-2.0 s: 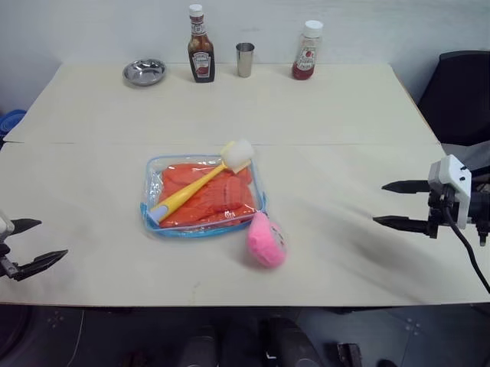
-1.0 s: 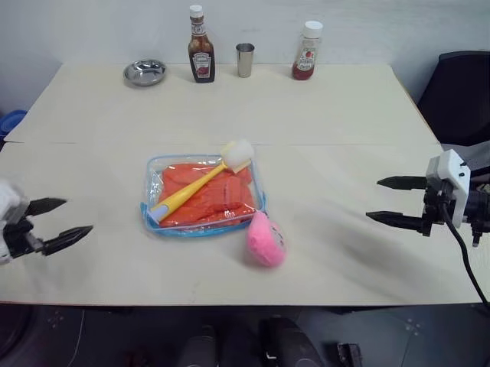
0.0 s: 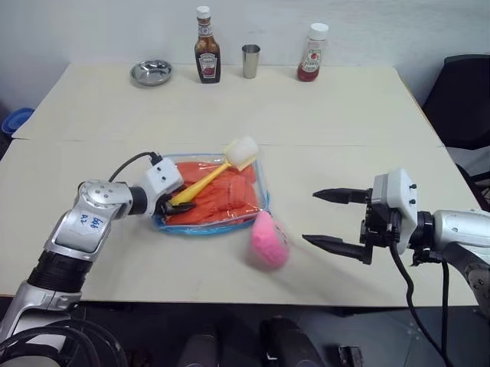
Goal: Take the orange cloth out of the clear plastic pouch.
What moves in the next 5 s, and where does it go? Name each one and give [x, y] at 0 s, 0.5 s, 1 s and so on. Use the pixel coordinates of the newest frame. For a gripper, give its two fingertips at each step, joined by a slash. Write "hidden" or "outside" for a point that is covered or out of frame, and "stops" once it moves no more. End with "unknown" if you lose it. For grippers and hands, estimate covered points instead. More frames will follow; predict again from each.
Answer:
yellow sponge brush: [208, 178] [133, 121] [72, 179] [86, 182] [81, 184] stops
clear plastic pouch with blue zipper: [207, 193] [207, 193] [207, 193] [207, 193] [207, 193] [206, 194] [206, 195] [212, 200] [218, 207] [220, 203] [223, 199]
orange cloth: [209, 193] [209, 193] [209, 193] [209, 193] [209, 193] [209, 193] [209, 195] [214, 200] [218, 207] [221, 203] [223, 200]
pink plush keychain: [268, 241] [268, 241] [268, 241] [268, 241] [268, 241] [268, 241] [268, 240] [285, 239] [309, 241] stops
left gripper: [188, 196]/[196, 205] [122, 151]/[131, 157] [80, 202]/[87, 203] [125, 158]/[147, 191] [154, 197]/[162, 222] [172, 225]/[170, 237] [173, 226]/[171, 234] [173, 228]/[169, 236] [167, 224]/[163, 237] [176, 214]/[175, 238] [185, 204]/[186, 238]
right gripper: [312, 195]/[302, 236] [302, 192]/[295, 235] [292, 196]/[287, 238] [299, 206]/[293, 248] [304, 213]/[298, 254] [308, 218]/[301, 260] [308, 221]/[303, 264] [310, 222]/[306, 265] [315, 224]/[309, 263] [326, 227]/[315, 257] [337, 230]/[321, 251]

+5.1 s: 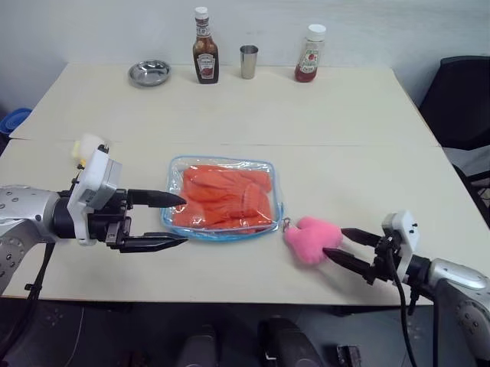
clear plastic pouch with blue zipper: [224, 198] [225, 200] [227, 203] [225, 203] [224, 203] [222, 203] [224, 203] [220, 202] [233, 194] [244, 195] [248, 196]
orange cloth: [224, 199] [225, 201] [226, 203] [225, 203] [224, 203] [224, 204] [225, 203] [221, 202] [234, 194] [244, 196] [248, 197]
pink plush keychain: [312, 239] [300, 246] [286, 255] [278, 258] [273, 257] [274, 269] [274, 267] [265, 253] [225, 238] [173, 217] [156, 204]
left gripper: [187, 202]/[188, 239] [202, 202]/[204, 239] [222, 202]/[224, 239] [248, 223]/[243, 258] [273, 239]/[262, 273] [256, 262]/[253, 269] [256, 260]/[253, 266] [246, 247]/[243, 253] [205, 242]/[203, 248] [156, 222]/[155, 227] [154, 212]/[152, 220]
right gripper: [339, 230]/[322, 249] [323, 236]/[315, 249] [305, 243]/[305, 252] [294, 247]/[296, 255] [286, 245]/[291, 254] [309, 219]/[317, 250] [260, 220]/[272, 245] [266, 226]/[270, 233] [285, 216]/[287, 220] [300, 214]/[303, 217] [304, 216]/[305, 227]

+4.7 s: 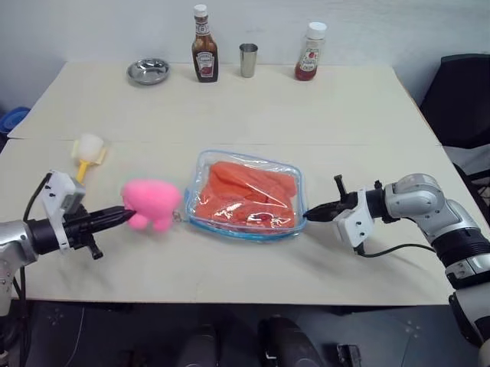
clear plastic pouch with blue zipper: [247, 196] [249, 197] [252, 198] [256, 198] [262, 196] [271, 196] [269, 194] [269, 194] [265, 191] [271, 190] [278, 189]
orange cloth: [247, 196] [249, 197] [252, 198] [255, 199] [262, 197] [270, 197] [270, 195] [269, 194] [263, 191] [276, 209] [289, 226]
pink plush keychain: [152, 203] [159, 205] [166, 207] [176, 212] [189, 223] [203, 232] [205, 234] [205, 234] [207, 233] [207, 231] [207, 228]
left gripper: [136, 209]/[136, 213] [165, 213]/[164, 225] [195, 218]/[191, 237] [219, 218]/[217, 236] [236, 213]/[235, 222] [250, 209]/[250, 212] [256, 208]/[256, 211] [256, 206]/[256, 209] [256, 203]/[256, 206] [251, 197]/[251, 200] [246, 192]/[246, 195]
right gripper: [303, 215]/[305, 218] [305, 217]/[304, 232] [307, 218]/[303, 247] [304, 220]/[299, 253] [288, 216]/[286, 238] [272, 213]/[271, 225] [274, 210]/[270, 229] [281, 207]/[277, 226] [269, 199]/[271, 214] [283, 225]/[285, 235] [296, 252]/[299, 256]

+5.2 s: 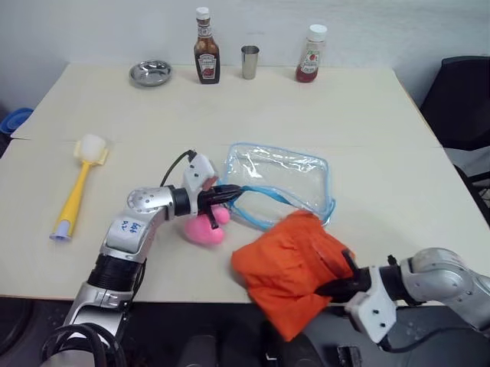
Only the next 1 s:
clear plastic pouch with blue zipper: [278, 187] [260, 199] [269, 209]
orange cloth: [292, 269] [398, 213] [387, 195]
pink plush keychain: [207, 225] [198, 242] [201, 241]
left gripper: [243, 187]/[243, 190] [227, 228]/[227, 231] [230, 222]/[232, 231]
right gripper: [315, 290]/[318, 294] [416, 231]/[417, 236] [380, 202]/[372, 217]

